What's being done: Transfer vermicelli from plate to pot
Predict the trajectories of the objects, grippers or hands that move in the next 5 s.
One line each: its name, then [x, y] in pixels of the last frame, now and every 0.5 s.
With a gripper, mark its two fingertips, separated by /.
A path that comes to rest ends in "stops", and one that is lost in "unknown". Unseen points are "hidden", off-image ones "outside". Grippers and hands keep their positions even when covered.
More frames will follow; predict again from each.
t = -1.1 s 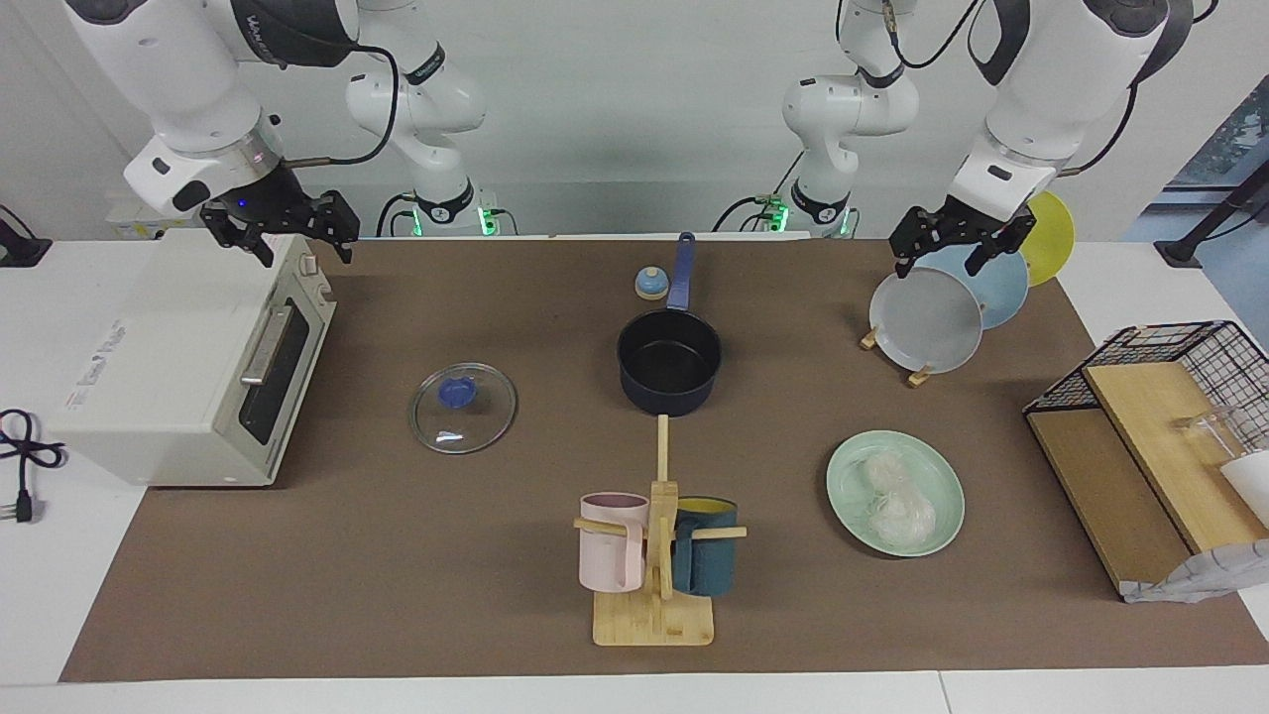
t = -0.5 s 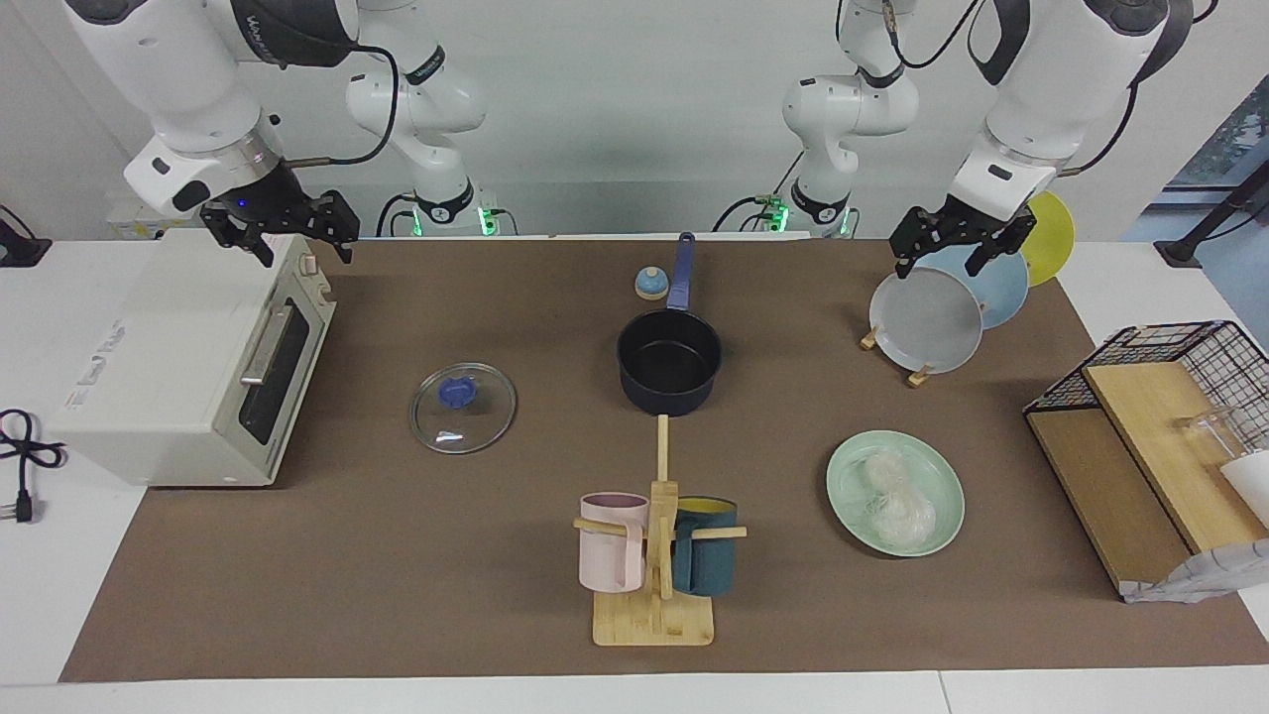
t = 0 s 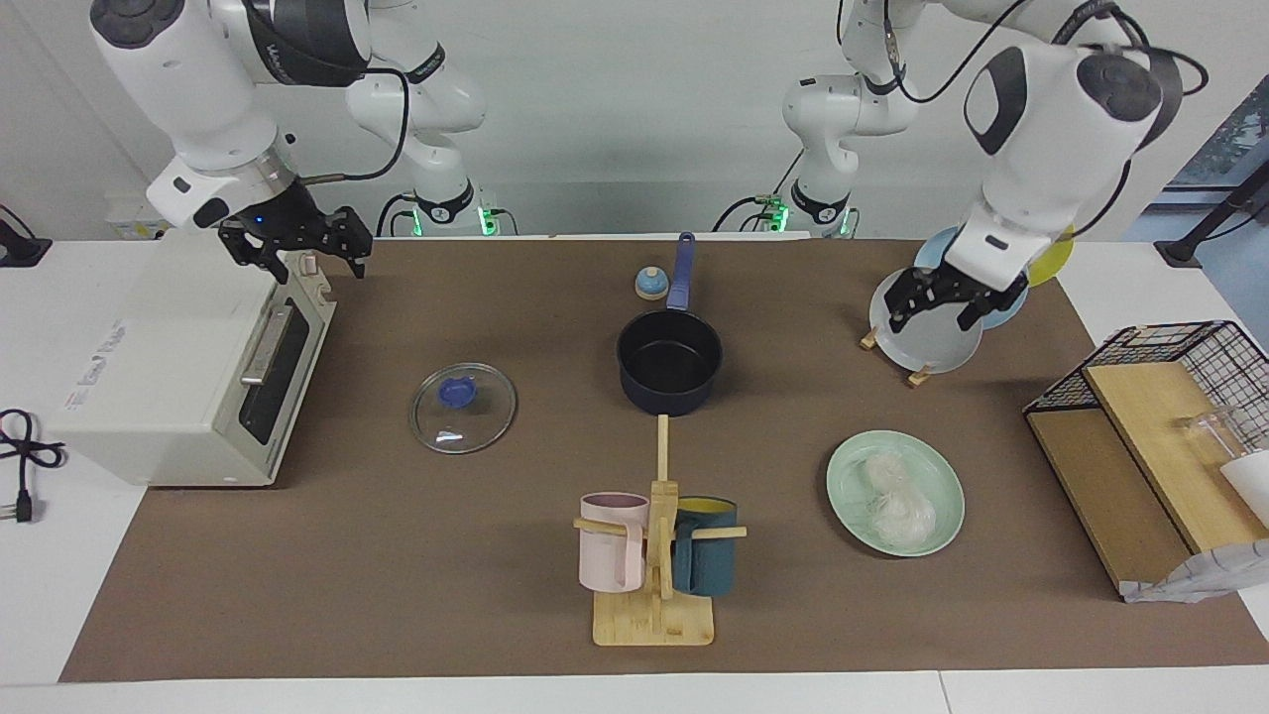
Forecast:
white vermicelli bundle: [896, 498] [896, 498] [896, 502] [900, 505] [883, 429] [722, 309] [670, 336] [670, 354] [670, 367] stops
glass lid with blue knob: [464, 407] [464, 407] [464, 407] [464, 407] [464, 407] [466, 407] [468, 406] [475, 389] [499, 372] [573, 352] [642, 338]
robot's left gripper: [899, 330]/[962, 326] [871, 492]/[925, 483] [874, 506]/[929, 498] [889, 508]/[911, 506] [882, 427]/[897, 424] [711, 293]/[726, 290] [659, 327]/[672, 325] [657, 360]/[670, 358] [657, 373]/[686, 368] [825, 316]/[885, 311] [901, 295]/[965, 293]
robot's right gripper: [288, 279]/[359, 274] [367, 347]/[430, 337] [413, 394]/[471, 384] [430, 401]/[485, 391] [435, 400]/[488, 389] [445, 400]/[482, 392] [444, 398]/[481, 390] [433, 381]/[474, 372] [472, 360]/[515, 352] [541, 340]/[583, 336] [633, 320]/[673, 318]

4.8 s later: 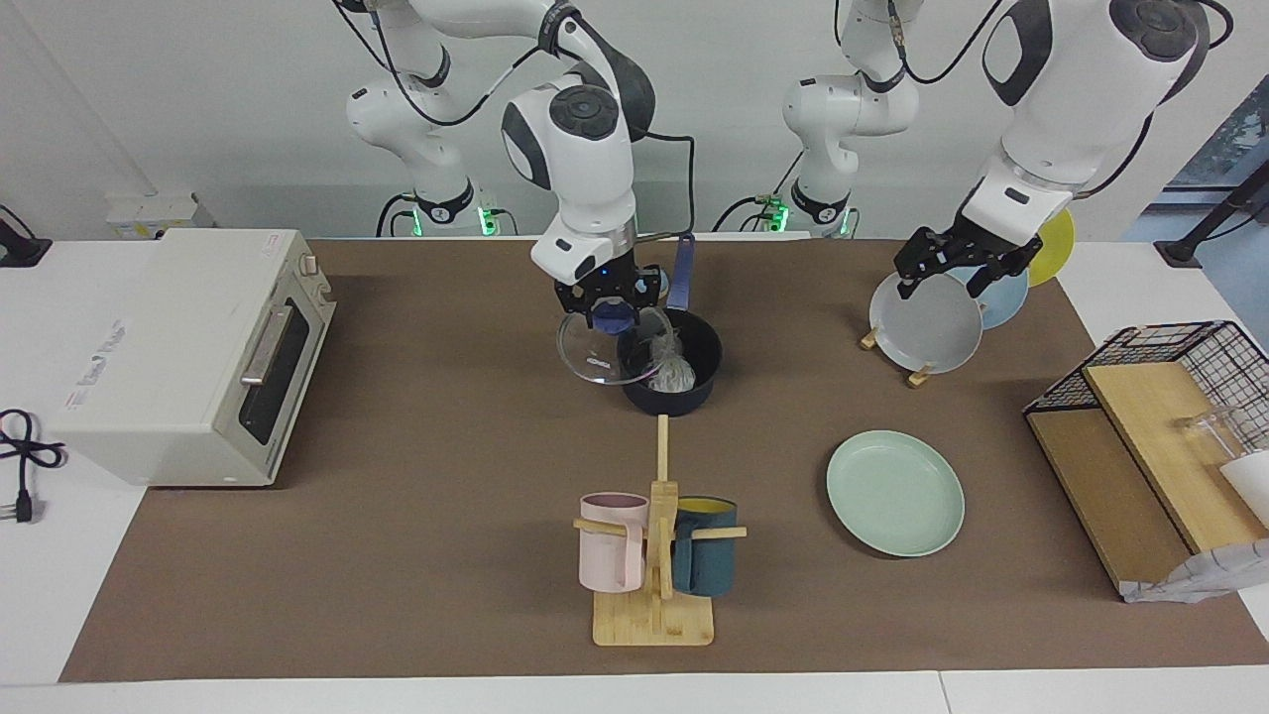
glass lid with blue knob: [615, 339] [669, 337] [672, 343] stops
robot's left gripper: [906, 295]/[970, 292] [898, 293]/[961, 291] [910, 267]/[975, 265] [920, 257]/[985, 254] stops
robot's right gripper: [593, 325]/[634, 322] [657, 320]/[695, 320] [656, 325]/[693, 326] [651, 335]/[689, 336] [651, 338]/[689, 338] [642, 338]/[697, 340] [575, 344]/[635, 348] [402, 255]/[472, 255] [330, 263]/[399, 259] [301, 267]/[371, 265] [294, 268]/[364, 265]

